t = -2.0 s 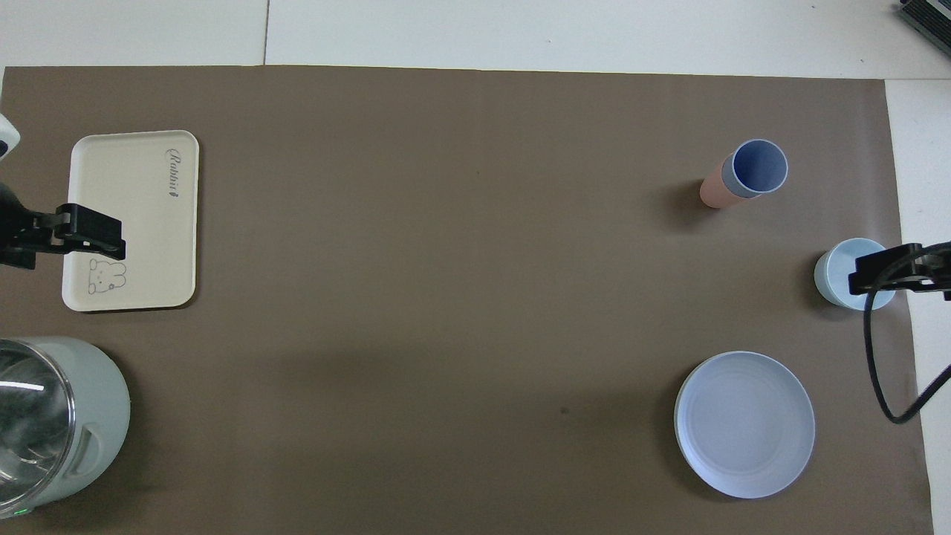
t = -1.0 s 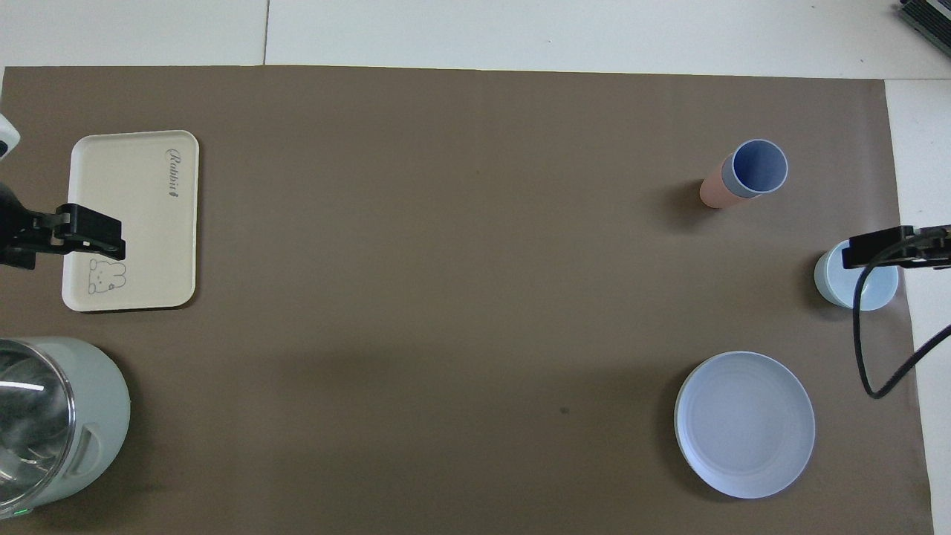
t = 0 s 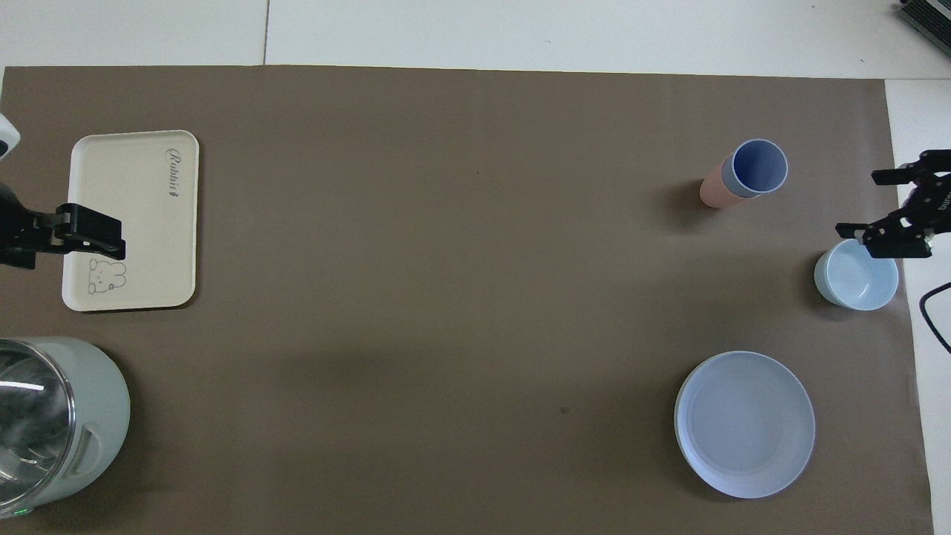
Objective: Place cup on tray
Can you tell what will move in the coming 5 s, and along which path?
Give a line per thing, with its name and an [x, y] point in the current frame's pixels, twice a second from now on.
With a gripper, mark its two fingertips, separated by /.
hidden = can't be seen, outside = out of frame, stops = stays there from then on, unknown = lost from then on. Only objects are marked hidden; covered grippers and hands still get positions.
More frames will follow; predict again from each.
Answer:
blue cup: [747, 172] [747, 172] [747, 172] [747, 172] [746, 170] [743, 167] [746, 154] [742, 122] [649, 128] [569, 155] [551, 160]
pink cup: [734, 180] [734, 180] [734, 180] [734, 180] [733, 178] [730, 176] [733, 165] [733, 142] [653, 156] [583, 180] [566, 184]
robot's left gripper: [116, 250]/[31, 260] [117, 251]/[32, 261] [121, 254]/[36, 263] [120, 248]/[36, 257] [122, 246]/[37, 255] [125, 246]/[41, 255] [135, 247]/[51, 254] [229, 262]/[148, 265] [351, 182]/[302, 227] [497, 171]/[467, 213] [493, 139]/[470, 181]
robot's right gripper: [876, 179]/[841, 228] [825, 180]/[803, 226] [791, 165]/[767, 207] [765, 162]/[742, 204] [761, 157]/[736, 197] [746, 160]/[722, 198] [739, 150]/[717, 183] [760, 120]/[733, 158] [657, 136]/[622, 180] [584, 163]/[547, 211] [589, 162]/[552, 209]

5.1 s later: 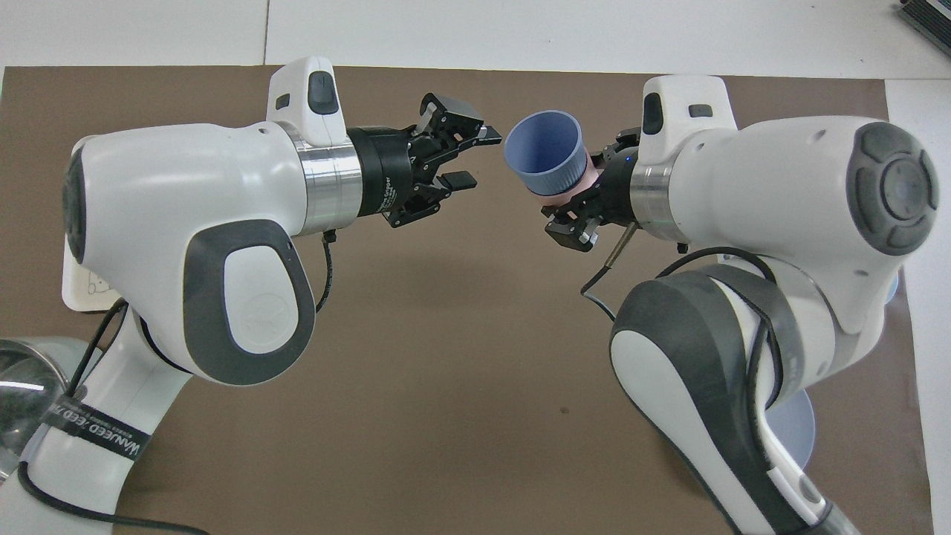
blue cup: [551, 159] [553, 159] [548, 166] [520, 152] [321, 120] [140, 127] [74, 152] [81, 166] [98, 171] stops
pink cup: [566, 183] [566, 183] [569, 191] [570, 194] [592, 173] [655, 129] [695, 136] [699, 165] [693, 191] [700, 195] [700, 195]
robot's left gripper: [492, 132]/[471, 173] [526, 139]/[504, 171] [513, 170]/[508, 175] [492, 167]/[488, 170] [285, 112]/[280, 115] [85, 121]/[80, 122] [34, 151]/[29, 152] [55, 163]/[51, 164] [66, 165]/[60, 167] [83, 159]/[44, 173] [83, 158]/[33, 172]
robot's right gripper: [589, 162]/[552, 209] [589, 163]/[552, 210] [585, 168]/[549, 216] [582, 171]/[545, 219] [605, 154]/[566, 200] [681, 108]/[643, 141] [707, 115]/[681, 154] [700, 159]/[682, 195] [702, 171]/[681, 213] [718, 162]/[695, 208] [757, 143]/[732, 189]

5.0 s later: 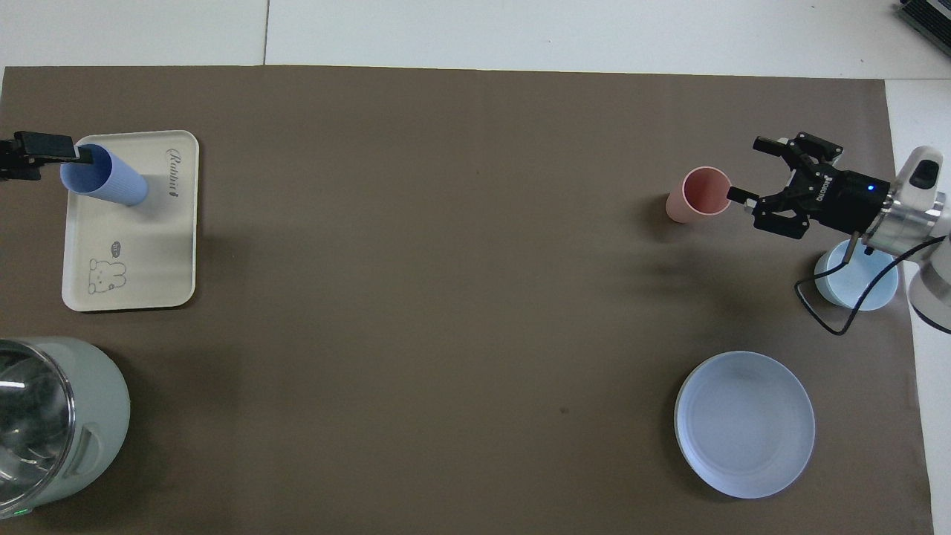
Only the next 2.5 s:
robot's left gripper: [83, 157]/[34, 171] [84, 203]/[17, 202] [107, 200]/[24, 191] [100, 209]/[17, 200] stops
robot's right gripper: [754, 143]/[729, 189] [772, 150]/[737, 191] [824, 166]/[769, 196] [908, 219]/[836, 236] outside/[892, 286] [946, 289]/[860, 287]

